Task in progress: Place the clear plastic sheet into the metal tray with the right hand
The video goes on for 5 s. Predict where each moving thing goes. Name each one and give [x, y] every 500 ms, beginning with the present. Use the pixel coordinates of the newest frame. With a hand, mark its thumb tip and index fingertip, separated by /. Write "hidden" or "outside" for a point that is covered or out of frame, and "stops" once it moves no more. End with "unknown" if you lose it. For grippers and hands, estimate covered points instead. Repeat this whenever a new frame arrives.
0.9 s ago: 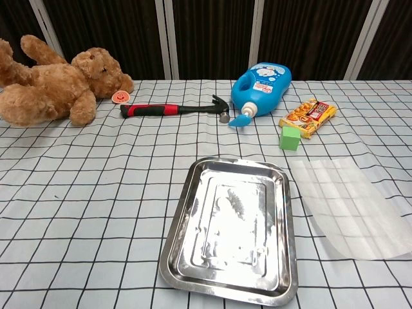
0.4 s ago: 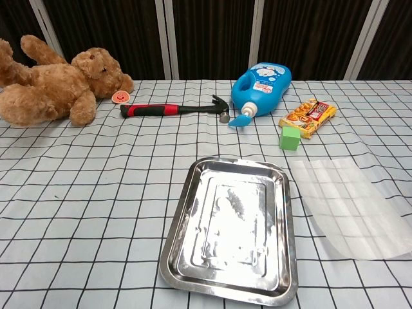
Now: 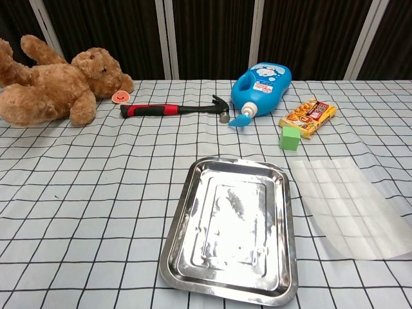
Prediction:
translucent plastic sheet: [350, 205] [350, 205] [349, 205] [348, 203] [340, 200] [336, 197] [317, 166] [287, 129] [277, 182] [275, 200] [251, 216]
right robot hand: outside [411, 248]/[385, 194] [410, 252]/[375, 201] [398, 250]/[377, 217] [389, 238]/[387, 229] [384, 231]/[387, 227] [371, 174]/[374, 170] [350, 106]/[355, 101] [333, 160]/[337, 157] [331, 210]/[333, 206] [308, 233]/[309, 229]

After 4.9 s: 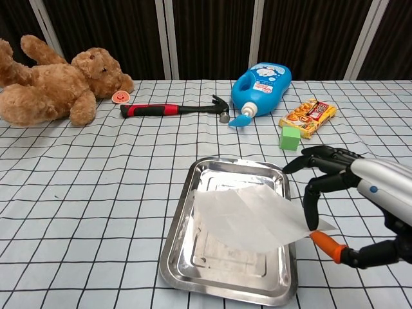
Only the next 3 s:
translucent plastic sheet: [253, 217] [242, 211] [225, 213] [239, 212] [247, 211] [231, 220] [227, 222]
right robot hand: [312, 234]/[313, 230] [294, 232]/[295, 228] [271, 239]/[273, 235] [284, 239]/[286, 235] [290, 240]/[292, 236] [272, 243]/[258, 222] [290, 245]/[256, 194]

